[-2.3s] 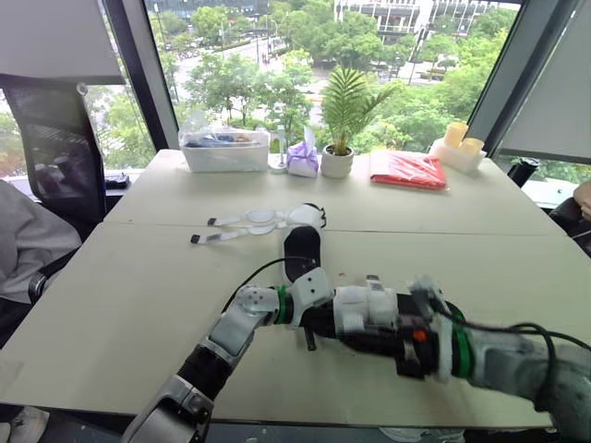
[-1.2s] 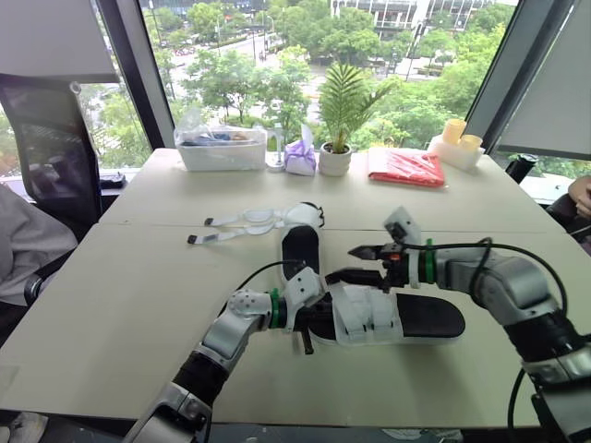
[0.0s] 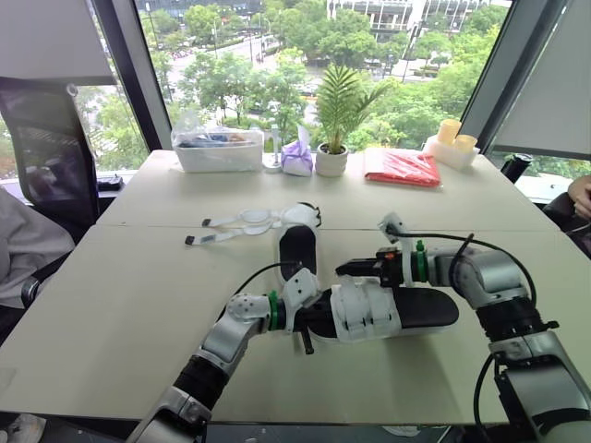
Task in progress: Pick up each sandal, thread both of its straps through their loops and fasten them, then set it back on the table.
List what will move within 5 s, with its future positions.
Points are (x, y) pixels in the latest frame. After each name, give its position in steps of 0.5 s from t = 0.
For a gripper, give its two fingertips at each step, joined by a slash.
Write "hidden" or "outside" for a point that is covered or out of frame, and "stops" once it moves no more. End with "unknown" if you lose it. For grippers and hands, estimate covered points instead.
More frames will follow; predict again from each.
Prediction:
white and black sandal: (379, 311) (378, 310) (392, 293) (415, 265) (438, 236) (444, 245) (448, 256) (450, 257) (454, 260) stops
white and black sandal: (293, 239) (291, 240) (290, 235) (291, 228) (292, 220) (290, 216) (292, 216) (294, 215) stops
left gripper: (335, 312)/(335, 319) (326, 313)/(326, 318) (318, 308)/(318, 312) (310, 300)/(310, 303) (303, 291)/(302, 294) (301, 282)/(301, 285) (294, 242)/(297, 255) (279, 196)/(288, 209) (269, 197)/(283, 208) (256, 202)/(274, 213) (250, 209)/(265, 217)
right gripper: (336, 269)/(337, 272) (368, 248)/(357, 256) (391, 232)/(378, 241) (410, 219)/(401, 226) (428, 206)/(424, 212) (438, 212)/(436, 217) (449, 234)/(438, 233) (384, 261)/(379, 262) (365, 265)/(362, 268) (366, 268)/(363, 271) (360, 271)/(357, 274)

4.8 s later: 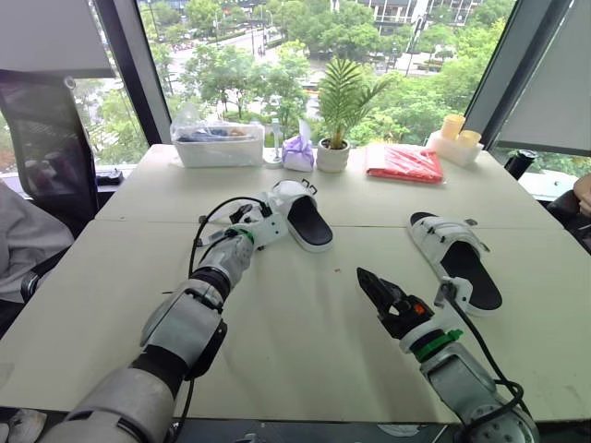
white and black sandal: (298, 215) (298, 215) (298, 216) (295, 215) (287, 220) (278, 224) (278, 224) (280, 224) (286, 227) (295, 245) (308, 302)
left gripper: (249, 205)/(267, 215) (252, 214)/(261, 220) (245, 205)/(265, 214) (263, 221)/(267, 223) (254, 199)/(263, 213) (261, 184)/(272, 204) (279, 190)/(293, 205) (274, 195)/(286, 206) (286, 202)/(293, 210) (305, 223)/(307, 226) (327, 283)/(325, 287)
right gripper: (360, 268)/(357, 270) (360, 277)/(357, 279) (364, 277)/(360, 280) (358, 276)/(356, 278) (354, 275)/(351, 277) (350, 275)/(347, 277) (360, 280)/(342, 282) (388, 270)/(366, 280) (399, 272)/(377, 284) (412, 280)/(388, 293) (436, 293)/(413, 311)

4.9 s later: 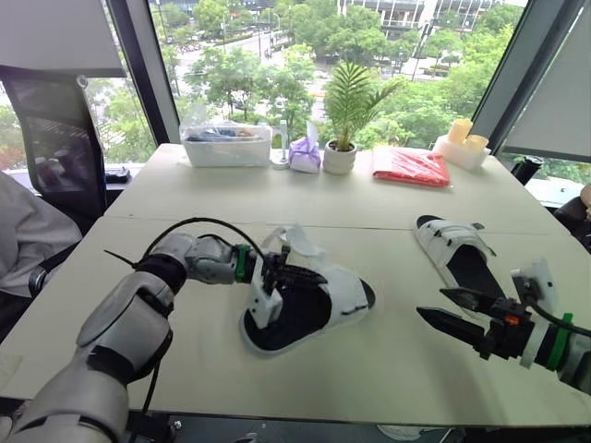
white and black sandal: (461, 264) (462, 264) (462, 264) (453, 260) (445, 256) (448, 257) (450, 258) (449, 257) (443, 256) (445, 258) (448, 259)
white and black sandal: (307, 301) (314, 305) (308, 293) (301, 293) (295, 293) (300, 290) (302, 284) (302, 284) (298, 285) (300, 285) (304, 287)
left gripper: (328, 281)/(326, 283) (326, 294)/(322, 304) (288, 224)/(290, 258) (264, 257)/(272, 280) (263, 271)/(265, 285) (260, 258)/(268, 270) (220, 195)/(240, 216) (206, 165)/(210, 175) (258, 220)/(258, 224) (288, 293)/(287, 296) (328, 296)/(326, 301)
right gripper: (440, 291)/(416, 308) (423, 302)/(401, 323) (392, 275)/(375, 301) (372, 283)/(367, 295) (355, 290)/(355, 294) (366, 288)/(367, 291) (375, 283)/(375, 286) (368, 279)/(369, 282) (363, 283)/(364, 286) (352, 288)/(352, 292) (358, 289)/(358, 293)

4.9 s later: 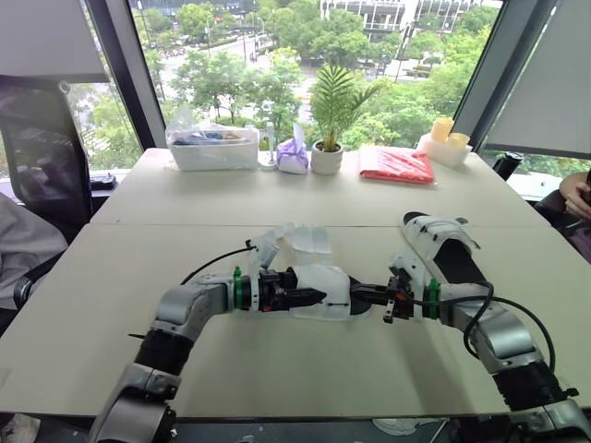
white and black sandal: (301, 285) (318, 294) (326, 312) (319, 314) (320, 315) (317, 315) stops
left gripper: (327, 294)/(324, 299) (333, 304)/(332, 306) (346, 317)/(345, 320) (327, 322)/(325, 325) (312, 318)/(311, 321) (312, 252)/(311, 255) (326, 236)/(326, 239) (317, 226)/(317, 230) (322, 234)/(320, 238) (341, 253)/(339, 257) (340, 260)/(339, 263)
right gripper: (351, 289)/(351, 293) (385, 292)/(385, 294) (388, 296)/(388, 299) (383, 315)/(383, 319) (372, 328)/(373, 334) (368, 338)/(368, 346) (361, 334)/(361, 343) (358, 332)/(358, 340) stops

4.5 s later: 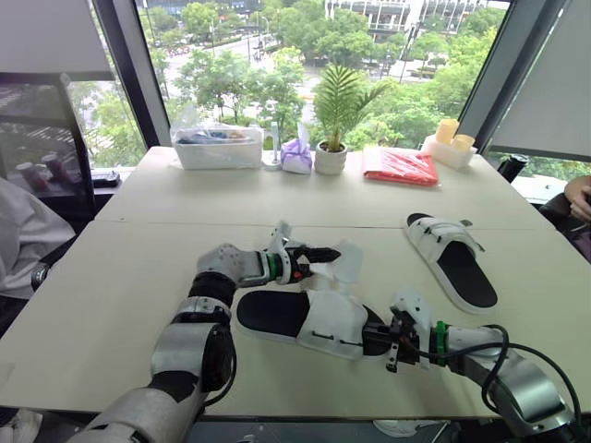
white and black sandal: (314, 315) (313, 316) (313, 318) (311, 320) (307, 323) (305, 326) (305, 331) (303, 330) (301, 330) stops
left gripper: (341, 253)/(339, 257) (340, 260)/(339, 263) (340, 266)/(339, 269) (336, 271)/(336, 274) (328, 273)/(327, 277) (321, 284)/(320, 290) (319, 331)/(316, 340) (344, 305)/(340, 309) (319, 276)/(321, 286) (295, 247)/(302, 262) (282, 225)/(291, 243)
right gripper: (357, 330)/(357, 339) (357, 329)/(357, 337) (357, 328)/(357, 336) (356, 326)/(356, 334) (355, 325)/(355, 333) (353, 323)/(353, 331) (352, 318)/(352, 327) (350, 317)/(350, 325) (348, 316)/(348, 324) stops

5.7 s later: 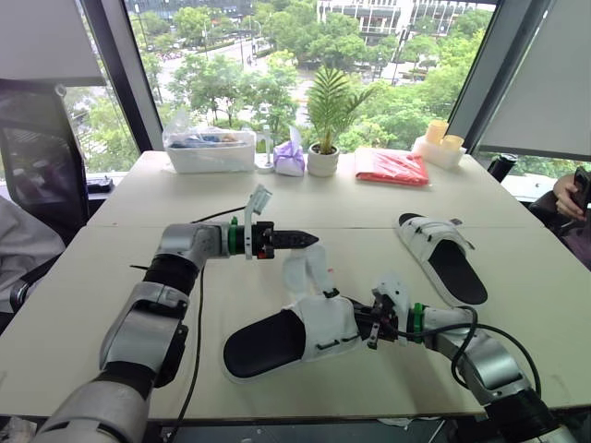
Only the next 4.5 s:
left gripper: (319, 239)/(318, 241) (319, 270)/(318, 273) (319, 334)/(317, 338) (302, 293)/(297, 327) (306, 292)/(300, 331) (316, 308)/(311, 344) (327, 324)/(322, 356) (328, 330)/(323, 366) (335, 298)/(331, 318) (334, 252)/(332, 255)

